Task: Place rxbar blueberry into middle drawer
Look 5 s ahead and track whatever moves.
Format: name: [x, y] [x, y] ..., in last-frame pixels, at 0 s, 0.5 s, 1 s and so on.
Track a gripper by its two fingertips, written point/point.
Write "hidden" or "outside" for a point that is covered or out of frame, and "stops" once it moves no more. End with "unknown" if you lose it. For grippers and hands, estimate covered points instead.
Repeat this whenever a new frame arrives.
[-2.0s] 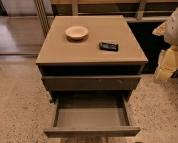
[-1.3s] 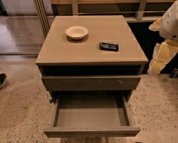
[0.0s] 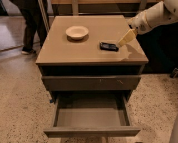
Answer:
robot gripper with yellow fingers: [118, 46]/[128, 22] [116, 47]/[126, 23] [115, 49]/[123, 28] [111, 50]/[118, 31] [108, 52]/[115, 32] [106, 54]/[111, 37] [105, 54]/[108, 41] [104, 52]/[107, 43] stops

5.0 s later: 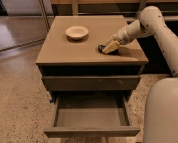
dark blue rxbar snack bar: [108, 49] [112, 56] [113, 58] [113, 66] [111, 82] [108, 89] [106, 96] [103, 99] [102, 101] [101, 104] [101, 108]
robot gripper with yellow fingers: [104, 52]/[106, 44] [109, 59]/[109, 49] [110, 61]/[110, 51] [109, 70]/[108, 59] [107, 87]/[105, 75] [105, 94]/[103, 82] [103, 101]/[101, 90] [100, 103]/[99, 93] [98, 105]/[98, 95] [98, 108]/[98, 98] [98, 112]/[98, 103]

